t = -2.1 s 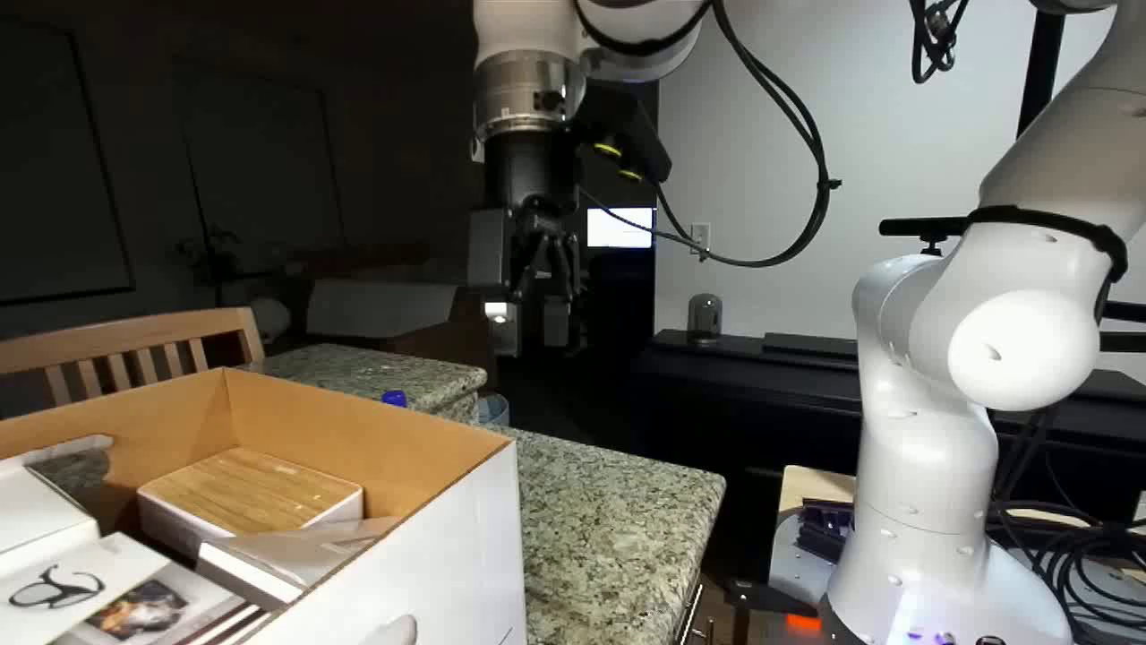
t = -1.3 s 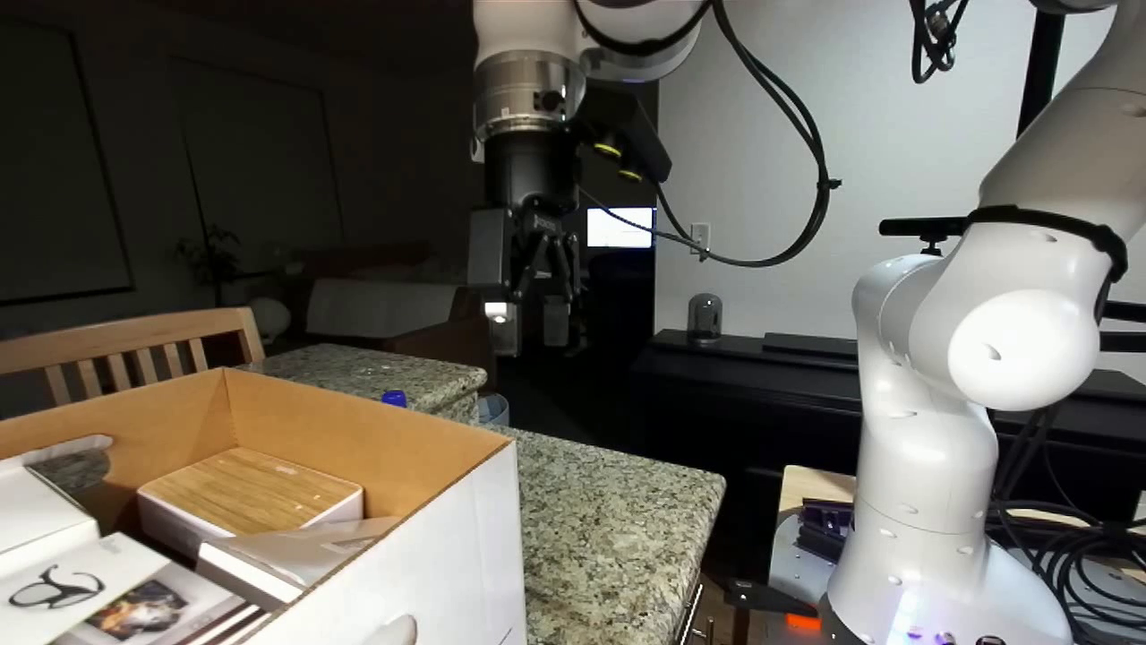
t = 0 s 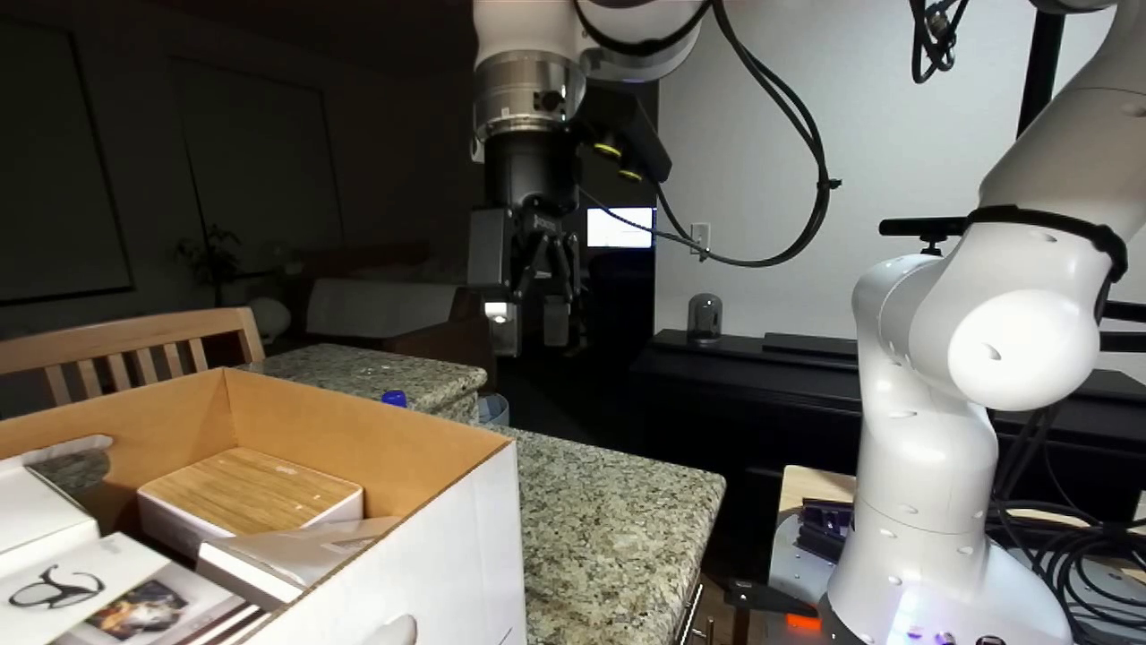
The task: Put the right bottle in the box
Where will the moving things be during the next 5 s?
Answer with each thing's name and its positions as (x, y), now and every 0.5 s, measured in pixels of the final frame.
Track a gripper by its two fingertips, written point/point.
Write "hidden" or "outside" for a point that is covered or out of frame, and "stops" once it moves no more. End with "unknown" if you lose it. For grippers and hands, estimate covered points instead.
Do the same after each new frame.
gripper: (556, 346)/(509, 356) (556, 346)/(509, 356) (556, 346)/(509, 358) (558, 351)/(511, 363) (558, 351)/(511, 363) (541, 327)/(492, 336) (497, 295)/(445, 303) (476, 310)/(422, 319) (452, 292)/(404, 311) (393, 286)/(342, 308) (327, 337)/(280, 370)

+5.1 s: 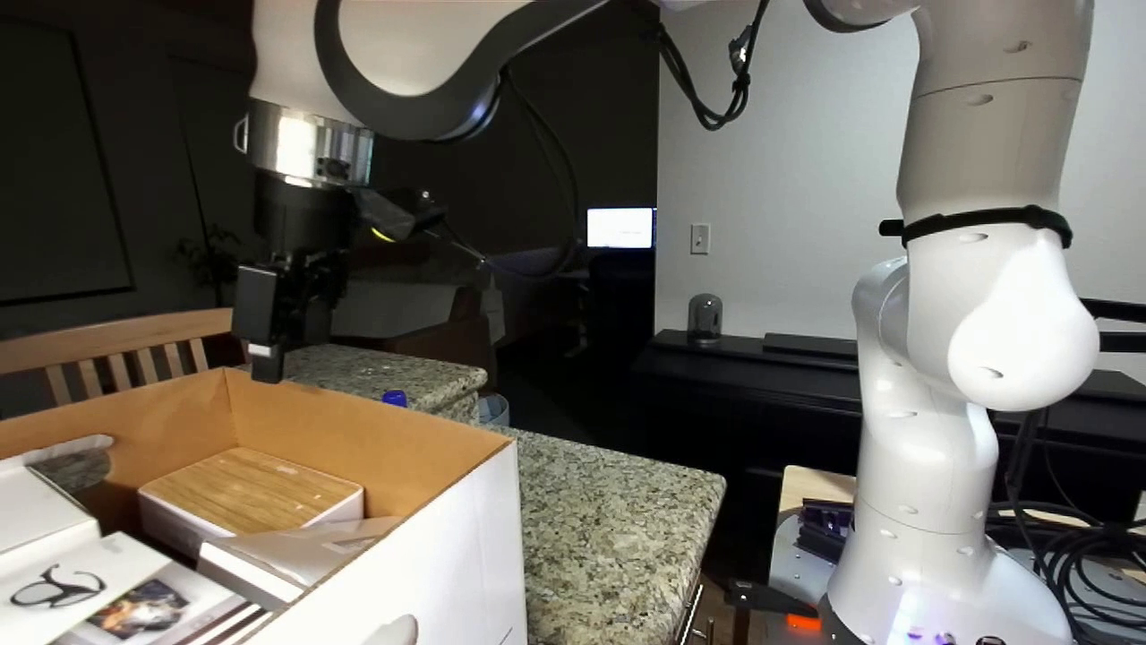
gripper: (314, 343)/(267, 379) (324, 251)/(295, 266) (411, 186)/(397, 187) (407, 177)/(393, 179) (407, 177)/(393, 179) (400, 185)/(386, 186) (365, 248)/(355, 253) (377, 311)/(365, 322) (394, 340)/(378, 360) (405, 347)/(382, 373) (408, 349)/(383, 376)

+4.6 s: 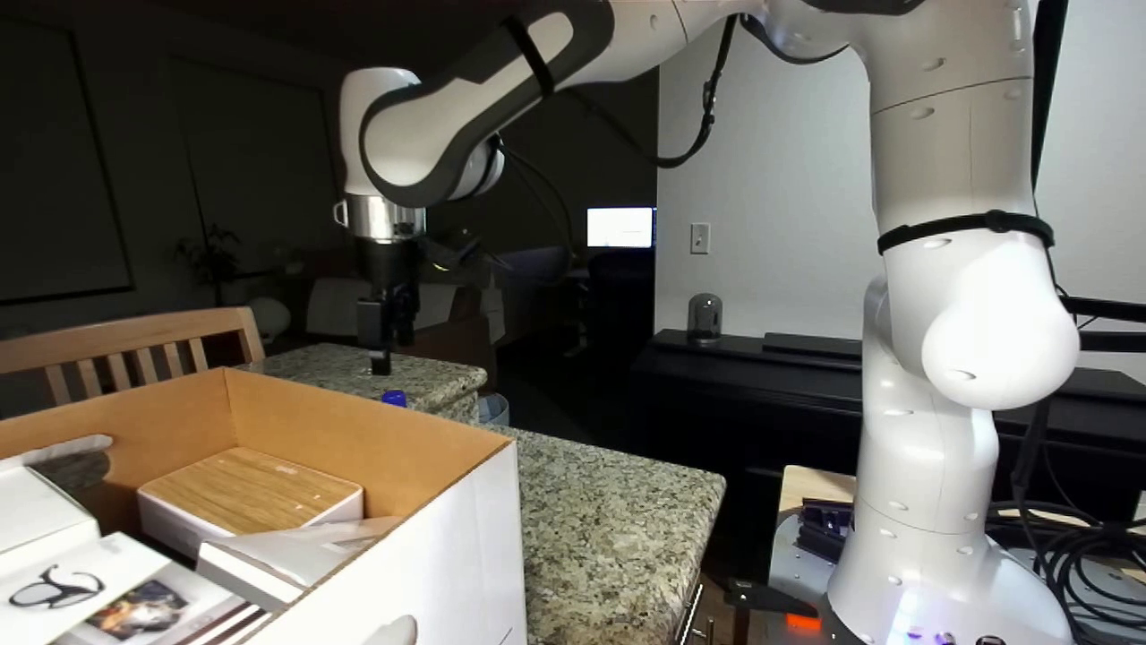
clear plastic bottle with blue cap: (401, 453) (401, 453) (401, 453) (401, 453) (402, 453) (402, 453) (402, 450) (410, 426) (418, 426) (428, 453) (447, 462)
gripper: (405, 348)/(382, 374) (408, 350)/(383, 377) (407, 350)/(382, 376) (417, 378)/(393, 406) (401, 406)/(382, 429) (388, 408)/(378, 419) (389, 408)/(379, 418) (390, 386)/(380, 396) (385, 313)/(375, 321) (359, 208)/(349, 213) (381, 227)/(365, 238)

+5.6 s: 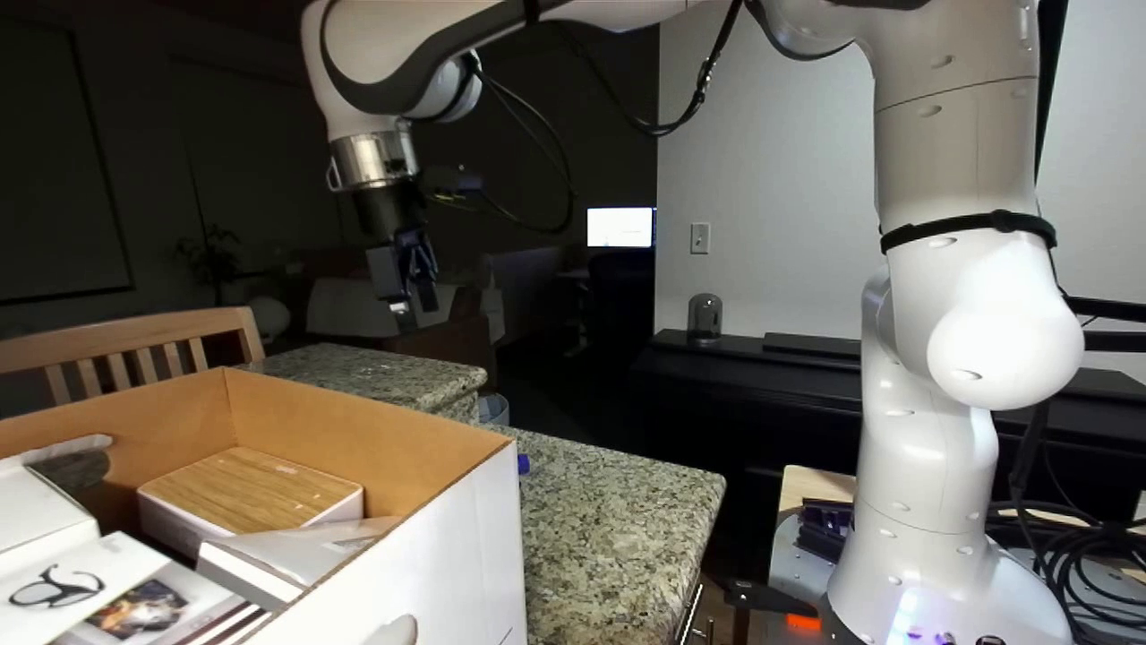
clear plastic bottle with blue cap: (469, 471) (469, 471) (469, 471) (469, 471) (469, 471) (469, 471) (469, 471) (469, 471) hidden hidden (454, 450)
gripper: (431, 312)/(410, 331) (500, 377)/(480, 398) (548, 425)/(524, 452) (561, 436)/(538, 465) (554, 456)/(542, 482) (548, 455)/(535, 481) (520, 453)/(512, 483) (520, 468)/(517, 497) (512, 469)/(513, 485) (510, 466)/(510, 469) (507, 411)/(507, 414)

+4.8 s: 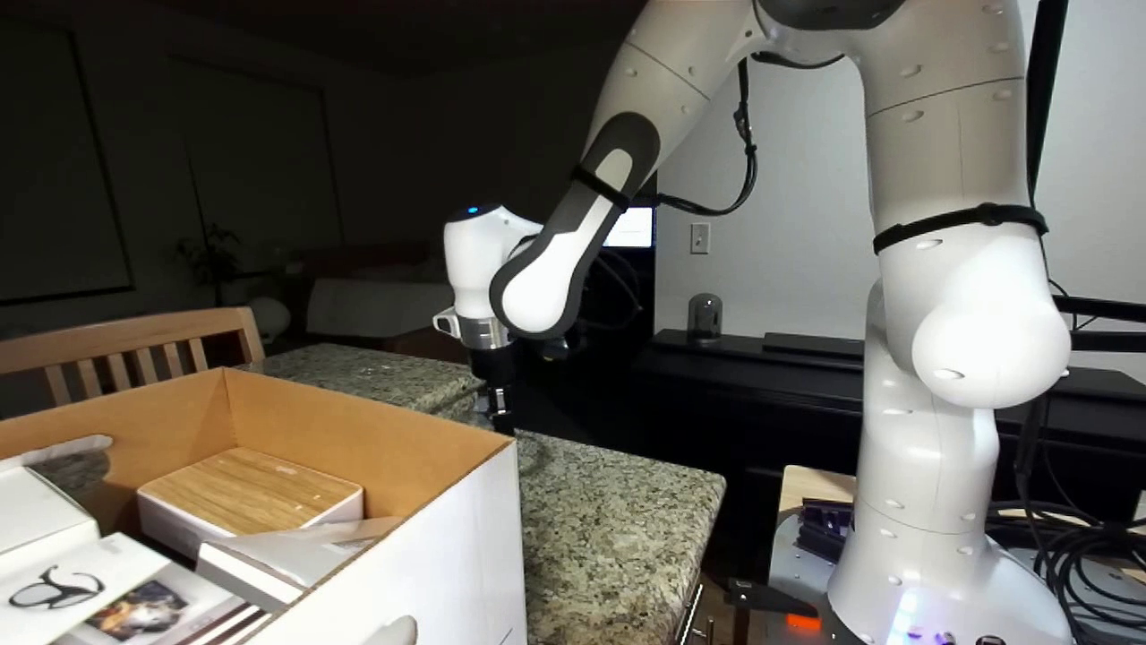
gripper: (506, 437)/(507, 440) (513, 380)/(513, 383) (517, 366)/(517, 372) (488, 354)/(486, 377) (452, 359)/(439, 391) (424, 388)/(411, 410) (414, 394)/(408, 402) (423, 383)/(410, 402) (428, 377)/(409, 404) (435, 390)/(421, 411) (429, 390)/(421, 400)

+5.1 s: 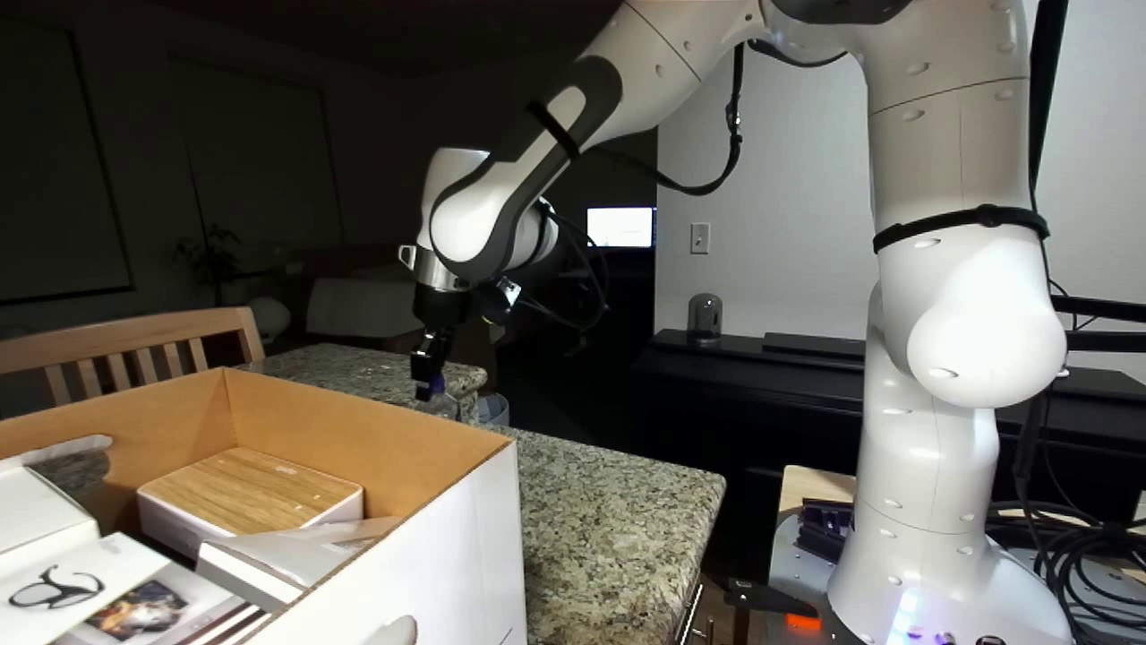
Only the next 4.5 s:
gripper: (430, 390)/(422, 400) (437, 381)/(421, 403) (443, 382)/(428, 403) (447, 390)/(441, 399) (447, 391)/(444, 394) (452, 382)/(440, 398) (452, 369)/(434, 395) (441, 375)/(427, 395) (433, 383)/(426, 393) (429, 380)/(421, 391)

